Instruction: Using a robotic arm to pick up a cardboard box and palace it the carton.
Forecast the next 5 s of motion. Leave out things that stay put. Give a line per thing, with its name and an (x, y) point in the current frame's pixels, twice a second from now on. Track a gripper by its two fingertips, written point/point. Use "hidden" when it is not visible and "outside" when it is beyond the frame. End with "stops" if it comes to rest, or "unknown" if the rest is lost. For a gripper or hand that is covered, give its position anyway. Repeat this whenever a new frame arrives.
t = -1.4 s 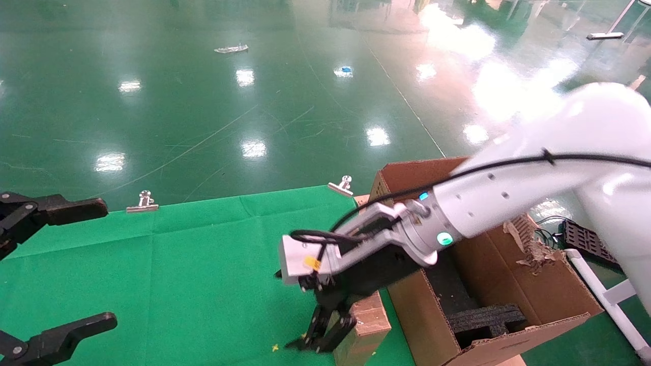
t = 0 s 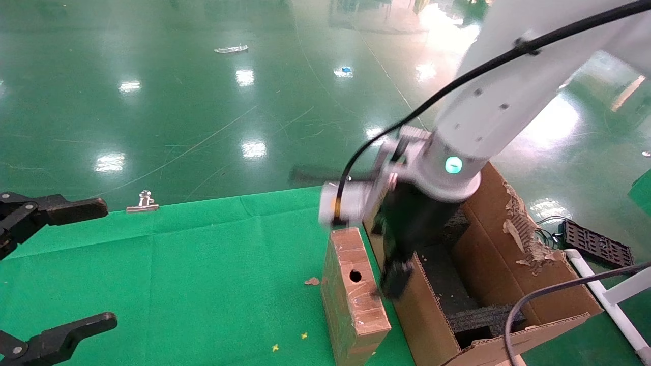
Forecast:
small brown cardboard box: (353, 298) (353, 298) (354, 298) (359, 297) (353, 282) (391, 157) (480, 134) (516, 202) (509, 247) (497, 259) (485, 266)
robot's left gripper: outside/(23, 257) outside/(23, 257) outside/(23, 257) outside/(27, 259) (45, 346)/(41, 269) (55, 318)/(53, 287) (57, 305)/(56, 298) (57, 305)/(56, 298) (55, 318)/(53, 287) (45, 347)/(40, 269) outside/(27, 259)
robot's right gripper: (367, 307)/(370, 259) (343, 302)/(373, 276) (345, 305)/(375, 280) (354, 310)/(379, 288) (357, 296)/(370, 283) (377, 163)/(385, 159) (491, 142)/(499, 140) (519, 210)/(526, 208) (519, 239)/(527, 237) (501, 261)/(507, 259) (485, 272)/(490, 270)

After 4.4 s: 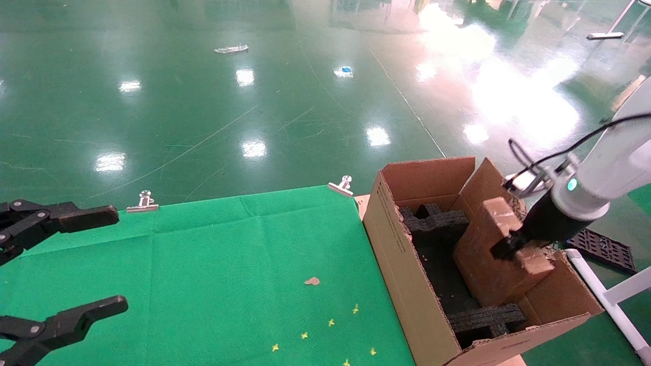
small brown cardboard box: (500, 257) (485, 266) (486, 266) (488, 266) (470, 274) stops
robot's left gripper: (48, 341)/(44, 272) (32, 365)/(28, 260) outside/(23, 257) stops
robot's right gripper: (505, 256)/(512, 255) (486, 272)/(491, 270) (488, 271)/(494, 269) (486, 265)/(501, 259) (473, 217)/(500, 207) (471, 133)/(503, 122) (425, 141)/(452, 128) (348, 176)/(368, 157) (298, 207)/(314, 175) (273, 251)/(282, 193) (272, 304)/(274, 218)

